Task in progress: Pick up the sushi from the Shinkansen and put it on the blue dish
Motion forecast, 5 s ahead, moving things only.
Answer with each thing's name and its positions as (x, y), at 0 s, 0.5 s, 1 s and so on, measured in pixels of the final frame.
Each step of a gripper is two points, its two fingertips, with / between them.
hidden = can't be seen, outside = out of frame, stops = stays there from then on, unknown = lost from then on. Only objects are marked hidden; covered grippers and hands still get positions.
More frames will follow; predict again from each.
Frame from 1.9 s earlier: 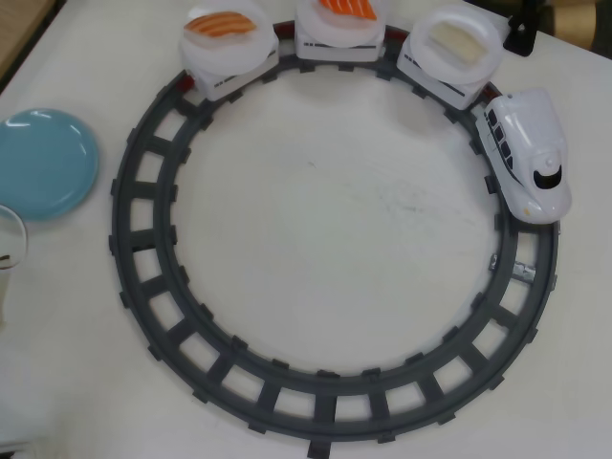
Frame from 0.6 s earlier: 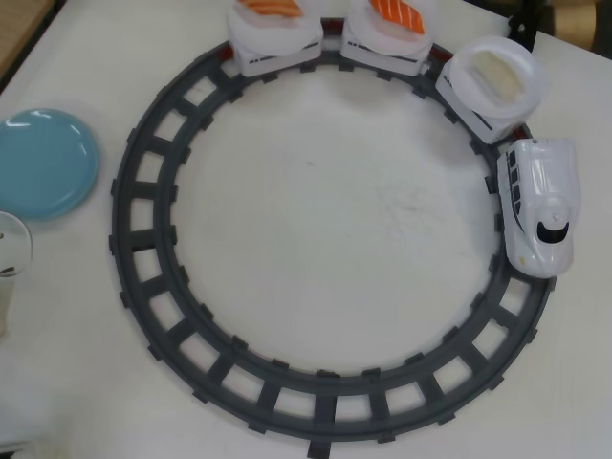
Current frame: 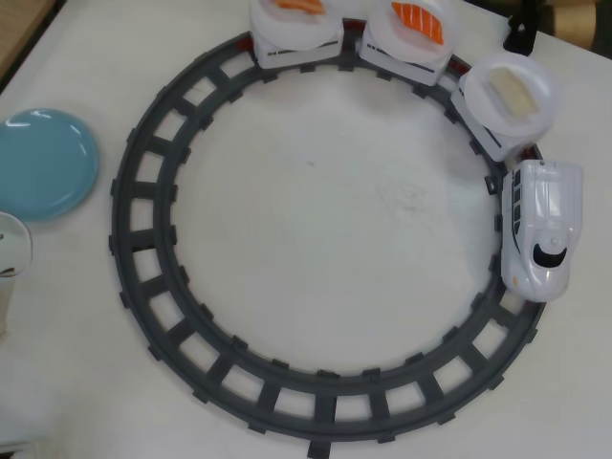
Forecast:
white sushi piece: (513, 93) (525, 110) (535, 128) (542, 147) (547, 167) (551, 187) (553, 208) (552, 229) (549, 249) (543, 268) (535, 287)
orange salmon sushi with white stripes: (418, 22) (438, 31) (455, 41) (472, 53) (487, 66) (501, 80) (515, 95) (526, 111) (535, 129) (542, 147) (548, 166)
seared salmon sushi with brown stripes: (297, 3) (321, 2) (341, 2) (362, 4) (381, 7) (400, 10) (419, 15) (437, 22) (455, 30) (472, 41) (489, 53)
white toy Shinkansen locomotive: (542, 229) (540, 250) (536, 270) (529, 288) (520, 306) (509, 323) (497, 340) (481, 356) (464, 369) (445, 380) (424, 390)
white wagon with round plate: (505, 103) (518, 122) (529, 140) (536, 159) (542, 178) (547, 196) (551, 216) (549, 236) (545, 256) (539, 275) (531, 294)
white wagon with round plate: (409, 36) (430, 45) (447, 54) (464, 65) (479, 78) (493, 91) (506, 106) (518, 122) (528, 139) (536, 157) (543, 175)
white wagon with round plate: (297, 22) (318, 19) (337, 18) (356, 20) (374, 24) (393, 29) (411, 35) (429, 43) (446, 52) (462, 63) (478, 76)
white robot gripper: (4, 233)/(13, 270) (4, 233)/(13, 270) (27, 232)/(34, 268) (28, 232)/(36, 268) (29, 232)/(36, 268) (29, 232)/(36, 268) (33, 235)/(40, 270) (53, 241)/(58, 276) (74, 248)/(77, 284) (99, 253)/(99, 290) (123, 260)/(121, 297)

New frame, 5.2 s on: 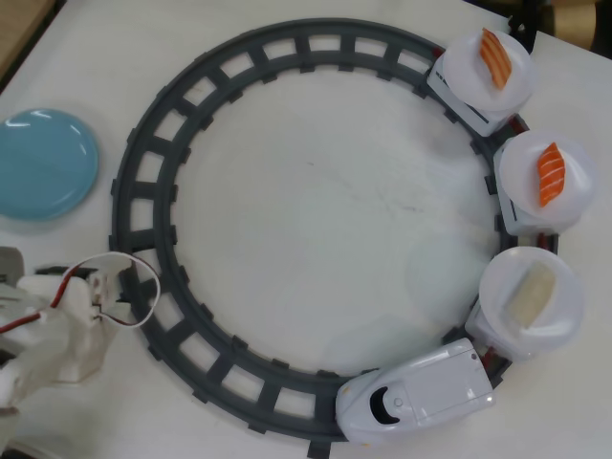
white sushi piece: (532, 296) (521, 314) (507, 331) (492, 347) (474, 362) (454, 375) (432, 383) (409, 391) (386, 393) (365, 394) (349, 388)
orange salmon sushi with white stripes: (551, 174) (554, 194) (553, 216) (551, 237) (546, 257) (538, 277) (528, 296) (518, 315) (505, 332) (488, 349) (470, 362)
seared salmon sushi with brown stripes: (495, 58) (510, 74) (523, 91) (536, 109) (545, 127) (554, 147) (558, 168) (562, 188) (564, 210) (562, 233) (559, 253)
white toy Shinkansen locomotive: (415, 393) (394, 400) (367, 402) (341, 404) (317, 404) (294, 400) (272, 392) (250, 383) (228, 372) (208, 359) (193, 346)
white wagon with round plate: (528, 302) (517, 320) (502, 337) (487, 353) (470, 367) (450, 378) (429, 387) (407, 396) (384, 400) (358, 403) (335, 403)
white wagon with round plate: (546, 183) (551, 202) (550, 222) (549, 243) (544, 263) (536, 283) (527, 302) (517, 320) (504, 336) (487, 352) (470, 365)
white wagon with round plate: (484, 81) (498, 96) (510, 112) (522, 129) (532, 146) (540, 164) (545, 184) (551, 203) (551, 222) (548, 243) (544, 262)
white robot gripper: (132, 263)/(130, 301) (154, 285)/(154, 332) (194, 323)/(200, 383) (231, 357)/(243, 427) (258, 374)/(277, 445) (298, 382)/(317, 455) (341, 374)/(358, 445) (384, 365)/(399, 435) (385, 360)/(396, 426) (374, 359)/(383, 415) (362, 361)/(368, 402)

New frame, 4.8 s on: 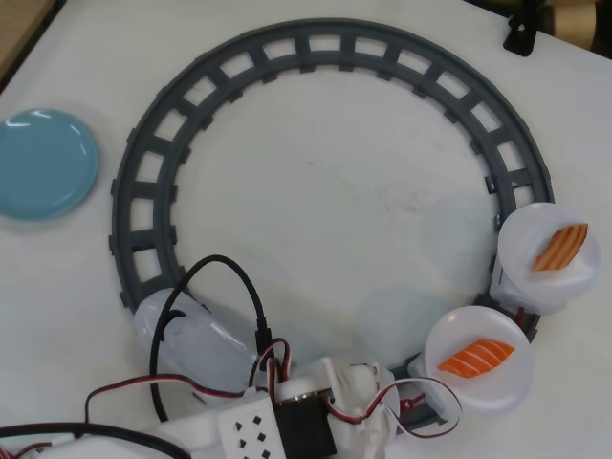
white sushi piece: (356, 392) (340, 383) (304, 359) (186, 277) (85, 210) (34, 175) (9, 164) (6, 163) (7, 163) (15, 166) (25, 171)
orange salmon sushi with white stripes: (476, 359) (462, 367) (446, 376) (425, 385) (402, 392) (378, 396) (354, 398) (329, 396) (303, 392) (278, 386) (255, 377)
seared salmon sushi with brown stripes: (561, 247) (557, 263) (551, 281) (542, 301) (530, 320) (516, 339) (500, 357) (479, 371) (458, 384) (435, 396) (411, 404)
white toy Shinkansen locomotive: (197, 351) (186, 339) (176, 325) (165, 308) (157, 290) (149, 268) (143, 247) (140, 226) (137, 204) (137, 184) (141, 165)
white wagon with round plate: (342, 404) (324, 402) (305, 400) (281, 394) (259, 386) (238, 375) (217, 362) (199, 346) (181, 329) (166, 312) (153, 293)
white wagon with round plate: (475, 361) (462, 370) (447, 379) (425, 390) (403, 397) (380, 401) (356, 403) (330, 401) (304, 398) (279, 393) (256, 384)
white wagon with round plate: (546, 256) (541, 272) (535, 288) (526, 307) (515, 324) (500, 341) (484, 356) (464, 368) (444, 380) (422, 390) (400, 397)
white robot gripper: (366, 366)/(373, 406) (357, 354)/(361, 395) (328, 328)/(331, 366) (224, 249)/(228, 272) (114, 190)/(118, 211) (54, 152)/(59, 173) (21, 144)/(28, 162) (16, 143)/(23, 161) (16, 143)/(23, 161) (21, 143)/(32, 163) (21, 144)/(40, 168)

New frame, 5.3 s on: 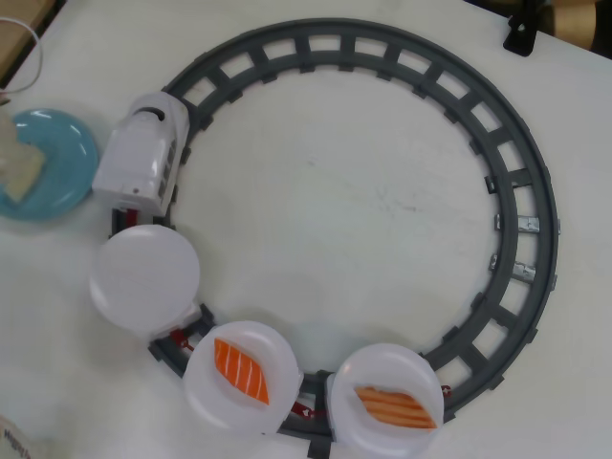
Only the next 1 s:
orange salmon sushi with white stripes: (241, 371) (220, 358) (198, 342)
seared salmon sushi with brown stripes: (396, 407) (369, 410) (339, 411)
white toy Shinkansen locomotive: (143, 155) (150, 137) (160, 120)
white wagon with round plate: (146, 281) (138, 260) (132, 237)
white wagon with round plate: (243, 378) (222, 365) (201, 350)
white wagon with round plate: (385, 401) (361, 403) (333, 404)
white robot gripper: (10, 145)/(33, 170) (0, 182)/(13, 209) (24, 191)/(37, 232)

